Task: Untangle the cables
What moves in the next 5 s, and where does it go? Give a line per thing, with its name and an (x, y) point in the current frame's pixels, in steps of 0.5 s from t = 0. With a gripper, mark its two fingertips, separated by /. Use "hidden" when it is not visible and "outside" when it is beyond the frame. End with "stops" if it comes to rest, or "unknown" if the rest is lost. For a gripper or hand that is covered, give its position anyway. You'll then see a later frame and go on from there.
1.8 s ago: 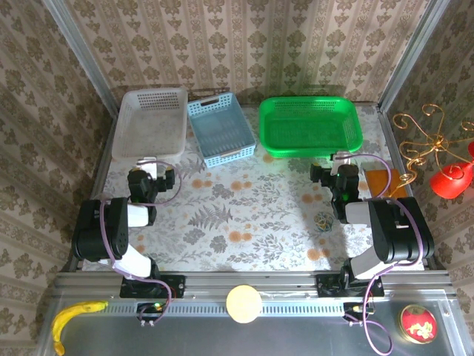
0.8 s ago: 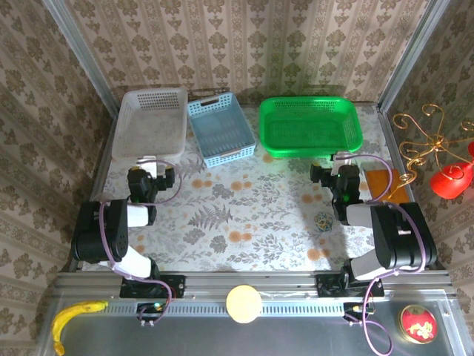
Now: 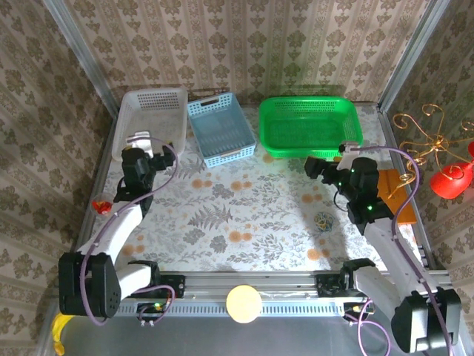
white cable: (324, 221) (324, 221) (323, 221) hidden hidden (270, 197) (270, 198) hidden hidden hidden (256, 199)
blue cable: (324, 222) (324, 222) (323, 222) hidden hidden (271, 199) (271, 200) hidden hidden hidden (258, 201)
yellow cable: (323, 221) (323, 221) (322, 222) hidden hidden (268, 197) (269, 198) hidden hidden hidden (256, 201)
robot's left gripper: (137, 146)/(166, 143) (162, 146)/(191, 147) (167, 149)/(195, 149) (174, 151)/(201, 151) (166, 155)/(194, 155) (167, 161)/(195, 161) (173, 165)/(200, 165) (177, 167)/(203, 166) (178, 167)/(203, 166) (178, 167)/(203, 166) (183, 173)/(207, 173)
robot's right gripper: (309, 157)/(333, 158) (303, 187)/(330, 190) (315, 199)/(336, 210) (305, 210)/(326, 222) (226, 189)/(247, 194) (263, 178)/(283, 183) (270, 192)/(281, 194) (265, 197)/(273, 197) (267, 198)/(274, 198) (269, 196)/(269, 196) (257, 176)/(257, 176)

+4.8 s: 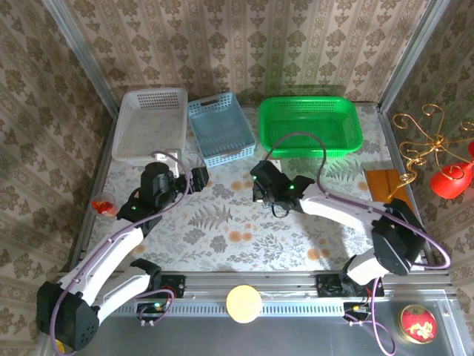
white cable: (264, 202) (244, 194) (253, 195) (263, 195) (245, 193) (244, 195) (253, 202) (240, 190) (238, 180) (245, 165) (253, 147)
blue cable: (267, 204) (245, 197) (255, 198) (264, 199) (247, 197) (242, 202) (253, 208) hidden (239, 200) (238, 200) (239, 196)
yellow cable: (264, 203) (243, 197) (253, 197) (264, 197) (244, 196) (242, 200) (253, 205) hidden (238, 197) stops
robot's left gripper: (179, 169)/(204, 168) (190, 175)/(212, 178) (207, 180)/(229, 188) (215, 180)/(236, 190) (223, 180)/(243, 192) (230, 183)/(248, 195) (233, 178)/(251, 191) (240, 183)/(247, 187) (232, 187)/(238, 189) stops
robot's right gripper: (262, 188)/(262, 188) (254, 170)/(254, 170) (251, 170)/(251, 171) (251, 170)/(251, 170) (248, 171)/(249, 171) (247, 174)/(248, 174) (244, 175)/(245, 175) (242, 173)/(243, 173) (246, 144)/(246, 144) (259, 118)/(260, 118) (284, 75)/(285, 75)

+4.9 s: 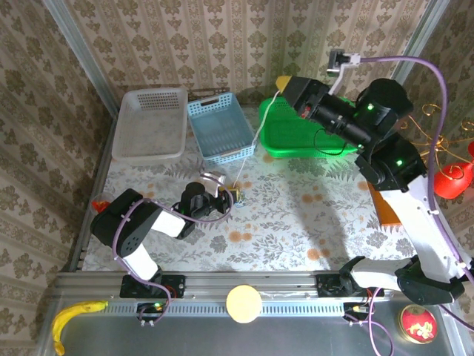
white cable: (251, 151) (262, 133) (281, 160) (269, 157) (258, 156) (250, 159) (250, 159) (241, 143) (235, 141) (236, 137) (266, 119)
blue cable: (238, 200) (244, 180) (297, 212) (282, 210) (273, 208) (273, 206) (273, 206) (234, 200) hidden hidden (243, 207)
yellow cable: (236, 197) (244, 180) (293, 210) (279, 205) (270, 201) (269, 199) (269, 200) (233, 197) hidden hidden (240, 204)
robot's left gripper: (231, 188)/(237, 190) (231, 190)/(237, 192) (228, 190)/(237, 194) (242, 190)/(253, 199) (243, 182)/(254, 194) (245, 177)/(258, 189) (248, 170)/(260, 180) (254, 172)/(261, 178) (243, 189)/(248, 192) (242, 187)/(248, 191) (243, 192)/(247, 194)
robot's right gripper: (278, 80)/(279, 80) (306, 45)/(307, 45) (278, 78)/(278, 78) (271, 77)/(271, 78) (260, 72)/(260, 73) (248, 86)/(248, 86) (244, 85)/(244, 85) (240, 64)/(240, 64) (244, 65)/(244, 66) (245, 66)/(246, 66) (314, 4)/(314, 4)

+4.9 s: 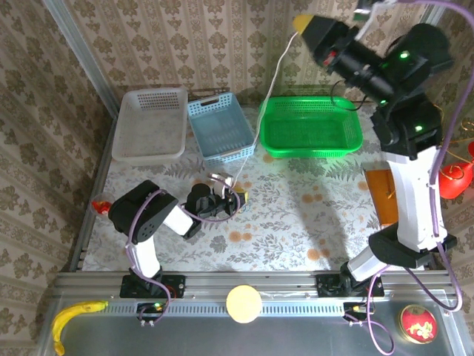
white cable: (261, 121) (287, 109) (291, 112) (289, 154) (272, 190) (276, 157) (300, 119) (326, 104) (413, 107) (347, 118) (330, 109)
blue cable: (243, 206) (242, 211) (241, 210) (241, 206) (241, 204) (241, 208) (239, 210) (236, 209) (232, 205) (232, 202) (229, 200)
yellow cable: (241, 203) (239, 208) (238, 208) (238, 204) (238, 203) (237, 207) (234, 210) (231, 211) (227, 206) (226, 203) (223, 201)
robot's left gripper: (243, 190)/(247, 193) (241, 196)/(245, 199) (239, 196)/(244, 199) (240, 188)/(241, 188) (242, 184)/(243, 185) (241, 188)/(242, 189) (239, 195)/(240, 196) (235, 195)/(236, 196) (230, 191)/(231, 192) (230, 179)/(235, 181) (223, 174)/(240, 179)
robot's right gripper: (296, 20)/(296, 21) outside outside (336, 83)/(336, 84) (296, 149)/(297, 149) (314, 96)/(314, 97) (385, 13)/(385, 14) outside outside outside outside

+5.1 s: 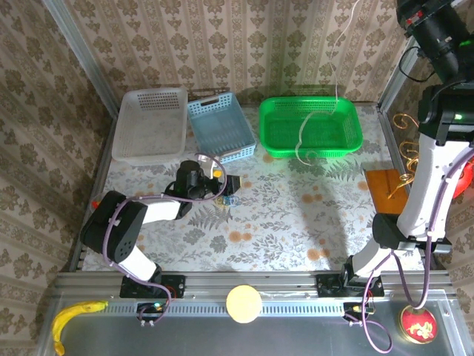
white cable: (331, 106) (320, 96) (309, 86) (298, 102) (291, 124) stops
robot's left gripper: (222, 173)/(240, 178) (218, 162)/(237, 167) (210, 151)/(231, 155) (210, 151)/(230, 154) (209, 149)/(229, 152) (209, 149)/(229, 152) (206, 154)/(227, 156) (189, 172)/(210, 167) (178, 172)/(198, 163) stops
robot's right gripper: outside outside outside (297, 50)/(297, 50) (299, 94)/(299, 94) (298, 98)/(311, 101) (280, 103)/(293, 105) (238, 168)/(251, 168) (221, 188)/(232, 188) (220, 187)/(227, 187) (226, 190)/(226, 190)

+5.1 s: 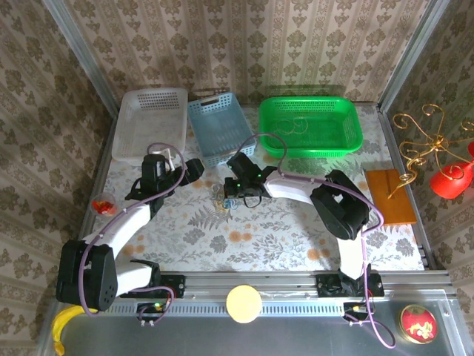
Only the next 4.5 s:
blue cable: (230, 201) (246, 186) (257, 185) (255, 188) (251, 186) (253, 188) (250, 184) (249, 185) (246, 185) (241, 175)
yellow cable: (221, 201) (244, 191) (251, 190) (249, 193) (243, 190) (246, 191) (242, 188) stops
robot's left gripper: (180, 172)/(200, 164) (194, 170)/(213, 165) (220, 176)/(238, 181) (227, 177)/(244, 183) (229, 177)/(240, 178) (225, 173)/(238, 175) (228, 179)/(242, 185) (230, 179)/(244, 185) (237, 178)/(247, 183) (240, 181)/(245, 184)
robot's right gripper: (228, 191)/(228, 191) (246, 171)/(247, 171) (252, 174)/(252, 174) (252, 177)/(252, 177) (250, 175)/(250, 176) (249, 175)/(249, 175) (246, 172)/(246, 172) (244, 174)/(245, 174) (241, 176)/(241, 176) (240, 157)/(240, 157)

